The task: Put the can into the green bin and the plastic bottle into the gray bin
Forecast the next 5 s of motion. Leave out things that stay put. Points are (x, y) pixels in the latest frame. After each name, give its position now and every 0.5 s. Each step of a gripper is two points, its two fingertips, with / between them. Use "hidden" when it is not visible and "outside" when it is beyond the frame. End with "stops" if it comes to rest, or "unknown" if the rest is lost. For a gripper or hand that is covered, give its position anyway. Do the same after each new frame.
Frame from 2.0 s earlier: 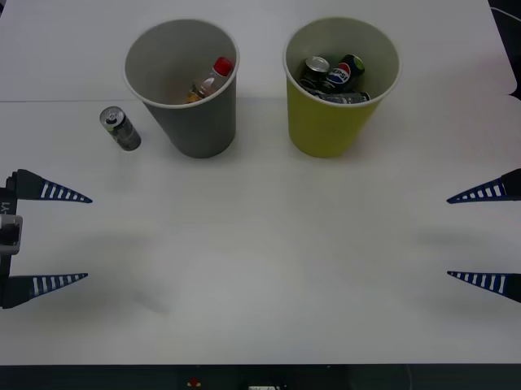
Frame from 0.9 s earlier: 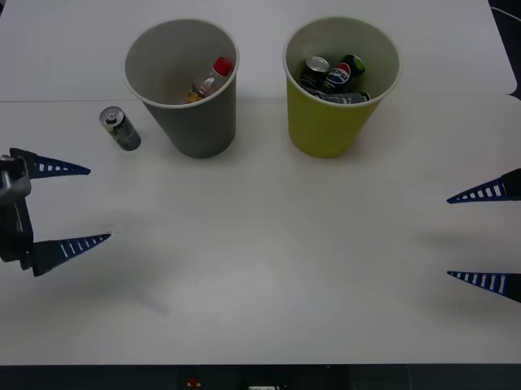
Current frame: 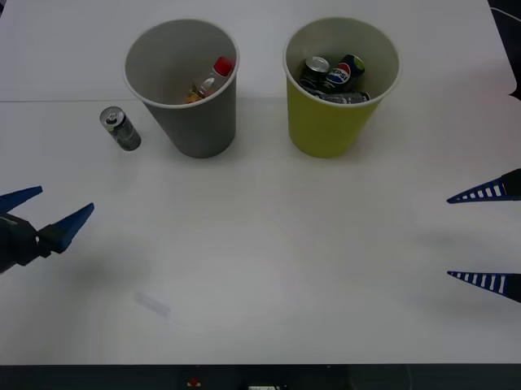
black Pepsi can: (121, 128) (121, 128) (121, 128) (121, 128) (121, 128) (121, 128) (121, 128) (121, 128) (121, 128) (107, 134) (81, 141)
robot's left gripper: (88, 208)/(41, 192) (95, 201)/(41, 195) (104, 198)/(52, 195) (120, 176)/(70, 177) (137, 151)/(91, 152) (146, 135)/(101, 137) (145, 121)/(101, 123) (134, 121)/(110, 122) (125, 122)/(122, 122) (116, 127)/(113, 127) (85, 137)/(83, 136)

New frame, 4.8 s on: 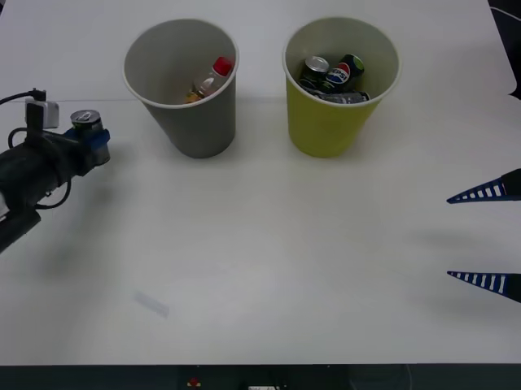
black Pepsi can: (91, 138) (67, 146) (49, 152) (72, 140) (103, 122) (182, 72) (258, 27) (312, 23) (330, 39) (325, 61) (322, 75)
robot's left gripper: (101, 131)/(98, 130) (65, 142)/(63, 141) (63, 148)/(61, 148) (82, 150)/(79, 148) (117, 125)/(115, 123) (196, 59)/(194, 57) (269, 21)/(266, 19) (326, 8)/(323, 6) (349, 26)/(346, 24) (362, 43)/(330, 15) (357, 30)/outside

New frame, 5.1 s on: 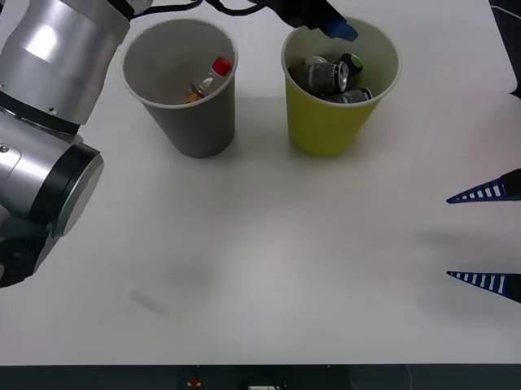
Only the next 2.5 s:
robot's left gripper: (351, 27)/outside (296, 42)/(262, 0) (241, 97)/(214, 47) (192, 160)/(172, 101) (153, 211)/(142, 148) (129, 241)/(123, 175)

